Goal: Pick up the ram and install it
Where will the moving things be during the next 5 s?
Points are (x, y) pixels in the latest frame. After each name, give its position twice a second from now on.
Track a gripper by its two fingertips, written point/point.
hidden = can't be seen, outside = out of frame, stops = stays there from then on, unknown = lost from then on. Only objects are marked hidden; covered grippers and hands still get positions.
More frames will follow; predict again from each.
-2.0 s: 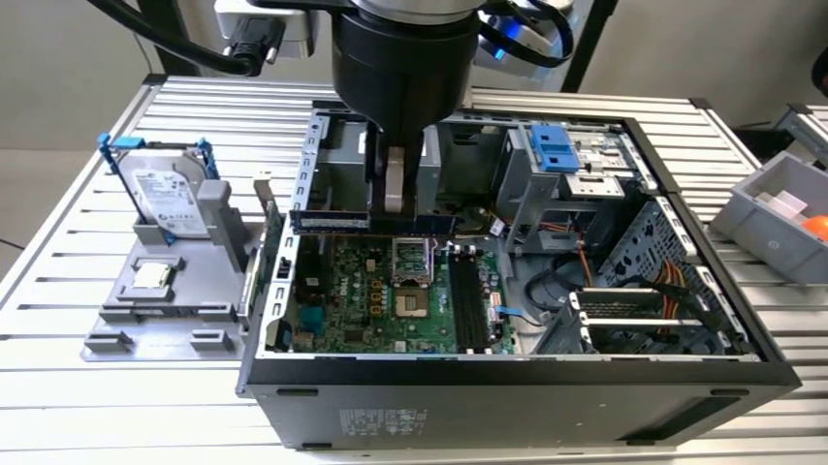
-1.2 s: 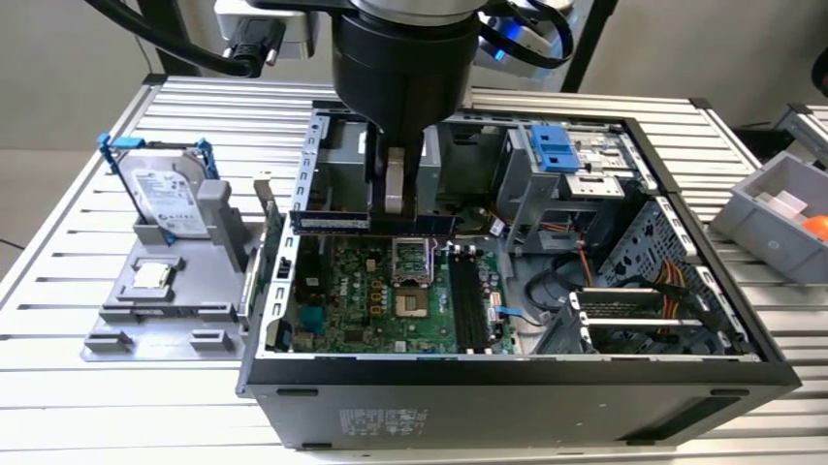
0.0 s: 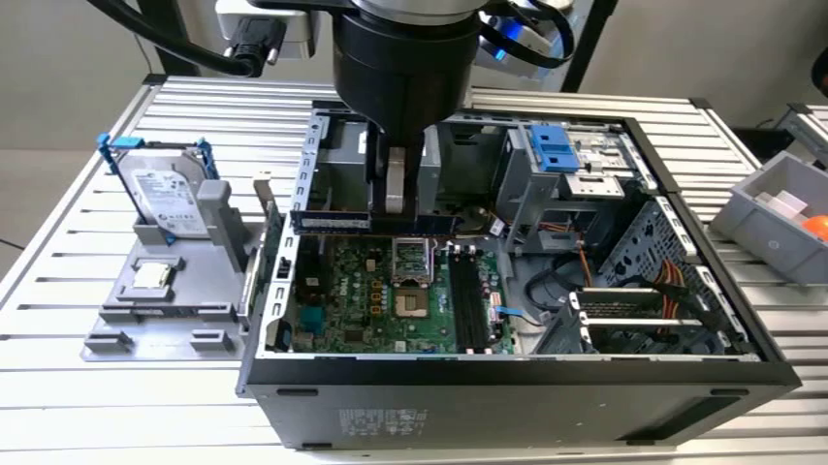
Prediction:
dark blue RAM stick: (374, 225) (375, 225) (378, 225) (382, 225) (389, 223) (395, 222) (398, 221) (400, 221) (400, 221) (403, 221) (407, 221)
gripper: (384, 223)/(384, 223) (385, 223)/(385, 223) (387, 223)/(387, 223) (391, 223)/(391, 223) (400, 223)/(400, 223) (407, 222)/(407, 222) (410, 221)/(410, 221) stops

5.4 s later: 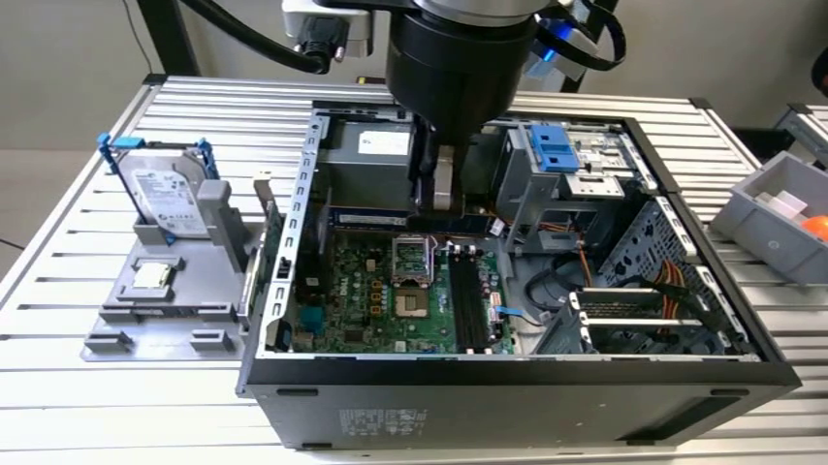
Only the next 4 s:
dark blue RAM stick: (409, 221) (415, 221) (422, 221) (429, 221) (436, 221) (443, 222) (449, 222) (454, 222) (460, 222)
gripper: (420, 221)/(420, 221) (425, 221)/(425, 221) (431, 221)/(431, 221) (437, 221)/(437, 221) (443, 221)/(443, 221) (449, 221)/(449, 221) (456, 221)/(456, 221) (461, 221)/(461, 221) (467, 221)/(467, 221)

